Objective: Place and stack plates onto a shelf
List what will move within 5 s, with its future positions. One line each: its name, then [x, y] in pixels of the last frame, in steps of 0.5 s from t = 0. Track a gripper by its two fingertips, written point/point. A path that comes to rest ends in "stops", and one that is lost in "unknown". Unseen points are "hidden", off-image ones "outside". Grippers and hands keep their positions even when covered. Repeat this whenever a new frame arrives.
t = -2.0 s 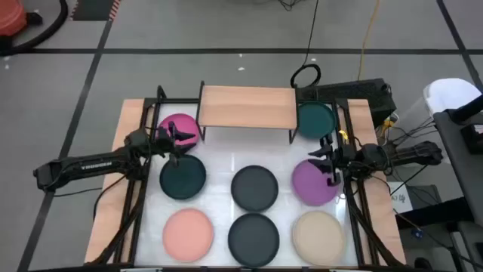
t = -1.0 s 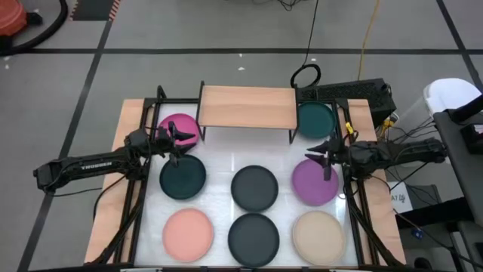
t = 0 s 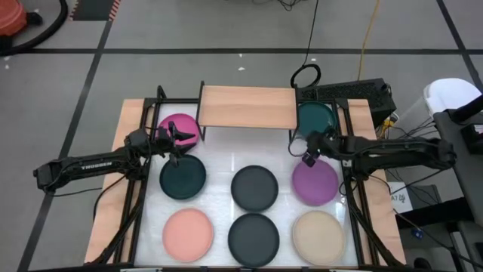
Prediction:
teal plate: [315, 119] [315, 119] [321, 114] [332, 100] [306, 73] [275, 97] [271, 105] stops
robot's right gripper: [307, 144]/[311, 140] [308, 139]/[314, 133] [312, 135]/[312, 135] [317, 111]/[317, 111] [293, 95]/[293, 95] [274, 120]/[274, 120] [271, 126]/[271, 126] [268, 126]/[269, 124] [267, 126]/[268, 123] [274, 127]/[275, 125] [282, 161]/[282, 158]

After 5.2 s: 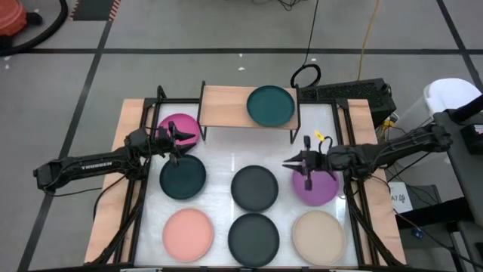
dark blue-green plate: [183, 177] [183, 177] [183, 177] [183, 177] [183, 177] [183, 177] [193, 167] [210, 150] [226, 134] [251, 105] [269, 90]
robot's left gripper: [196, 136]/[197, 144] [195, 135]/[196, 143] [184, 127]/[184, 136] [197, 129]/[197, 139] [203, 173]/[202, 182] [200, 190]/[203, 198] [196, 190]/[199, 196] [203, 192]/[203, 193] [229, 154]/[229, 154] [253, 103]/[253, 103] [263, 114]/[263, 114]

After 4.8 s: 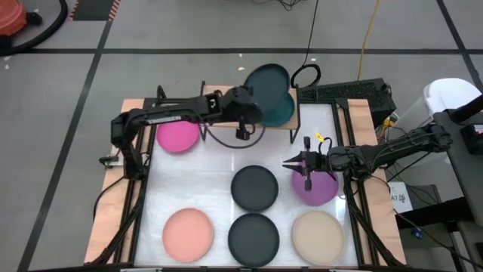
dark blue-green plate: [266, 88] [271, 95] [272, 104] stops
dark gray plate: [254, 188] [254, 188] [254, 188] [254, 188] [254, 188] [254, 188] [254, 188] [254, 186] [255, 175] [256, 164] [261, 135]
robot's left gripper: [261, 111]/[261, 111] [264, 115]/[264, 117] [265, 113]/[264, 121] [247, 107]/[248, 118] [230, 144]/[231, 151] [227, 152]/[229, 159] stops
robot's right gripper: [283, 165]/[283, 162] [283, 165]/[283, 162] [283, 165]/[283, 163] [283, 166]/[283, 163] [283, 166]/[283, 163] [281, 166]/[281, 164] [274, 196]/[272, 191] [272, 209]/[268, 202] [269, 202]/[268, 199] [261, 192]/[261, 192] [270, 147]/[270, 146]

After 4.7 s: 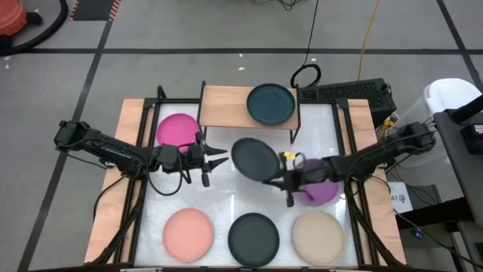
dark gray plate: [256, 159] [265, 119] [270, 98] [270, 102] stops
dark gray plate: [254, 240] [254, 240] [254, 240] [254, 240] [254, 240] [254, 240] [254, 240] [254, 240] [254, 239] [254, 223] [253, 174]
robot's left gripper: [228, 152]/[229, 158] [227, 149]/[229, 155] [227, 149]/[229, 155] [227, 149]/[229, 155] [227, 149]/[229, 155] [227, 151]/[229, 157] [244, 178]/[245, 184] [250, 208]/[250, 213] [249, 211]/[249, 217] [251, 212]/[251, 213] [250, 147]/[250, 147]
robot's right gripper: [262, 181]/[262, 181] [269, 125]/[269, 125] [262, 122]/[262, 122] [264, 118]/[265, 115] [263, 122]/[266, 114] [274, 161]/[275, 153] [283, 168]/[283, 159] stops

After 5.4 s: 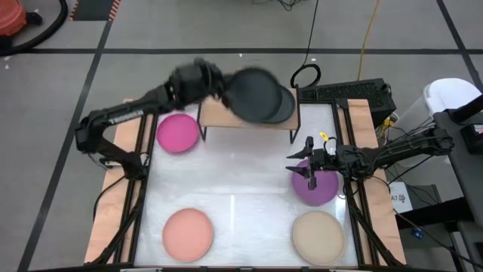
dark gray plate: [253, 94] [269, 93] [270, 100] [270, 103] stops
purple plate: [315, 182] [315, 182] [315, 182] [315, 182] [315, 182] [315, 182] [315, 182] [315, 182] [315, 182] [314, 174] [302, 167]
robot's left gripper: [236, 75]/[237, 75] [253, 75]/[253, 76] [254, 82]/[256, 84] [255, 78]/[258, 82] [233, 91]/[237, 100] [222, 133]/[224, 141] stops
robot's right gripper: [286, 167]/[286, 158] [286, 167]/[286, 158] [286, 167]/[286, 158] [286, 167]/[286, 158] [285, 166]/[286, 158] [287, 162]/[287, 154] [282, 180]/[283, 172] [288, 183]/[290, 176] [291, 186]/[294, 179] [292, 188]/[296, 182] [294, 185]/[294, 185]

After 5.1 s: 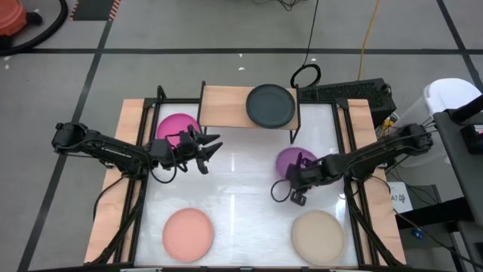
purple plate: [297, 165] [265, 136] [232, 106] [229, 104] stops
robot's left gripper: [220, 136]/[223, 143] [208, 135]/[210, 142] [199, 129]/[203, 135] [193, 127]/[197, 133] [193, 128]/[197, 134] [193, 128]/[197, 133] [193, 128]/[197, 133] [194, 130]/[198, 136] [198, 137]/[201, 140] [188, 145]/[191, 148] [182, 146]/[188, 153]
robot's right gripper: [291, 186]/[292, 186] [278, 164]/[278, 164] [241, 132]/[241, 132] [222, 120]/[222, 120] [228, 124]/[228, 124] [229, 122]/[230, 121] [228, 127]/[228, 123] [247, 127]/[247, 120] [282, 162]/[280, 154] [289, 161]/[287, 154] [287, 164]/[286, 157]

